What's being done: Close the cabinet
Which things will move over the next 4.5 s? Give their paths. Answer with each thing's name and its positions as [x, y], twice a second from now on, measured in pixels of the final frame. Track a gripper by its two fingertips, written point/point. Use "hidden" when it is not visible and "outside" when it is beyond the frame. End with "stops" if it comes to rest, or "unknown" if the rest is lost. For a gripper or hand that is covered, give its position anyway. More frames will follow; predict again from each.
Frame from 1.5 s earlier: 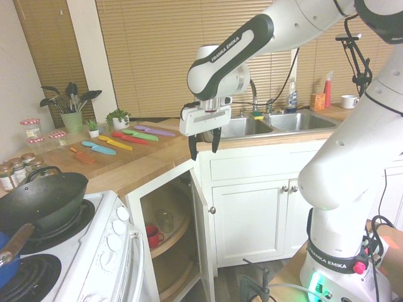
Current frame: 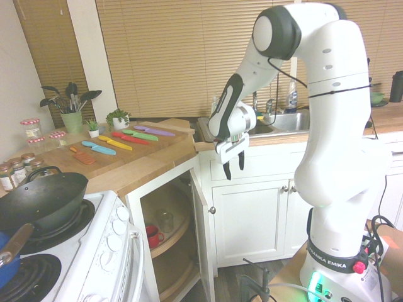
white cabinet door with silver knob: [203, 240] [203, 240] [203, 240] [203, 240] [203, 240] [203, 240] [203, 240] [197, 240] [183, 239] [175, 237]
robot gripper: [229, 180]/[242, 170] [224, 187]/[236, 176] [219, 193]/[230, 182] [215, 198]/[224, 188] [214, 196]/[221, 189] [214, 193]/[218, 190] [210, 196]/[213, 194] [198, 201]/[201, 199] [176, 202]/[179, 199] [161, 198]/[163, 196]

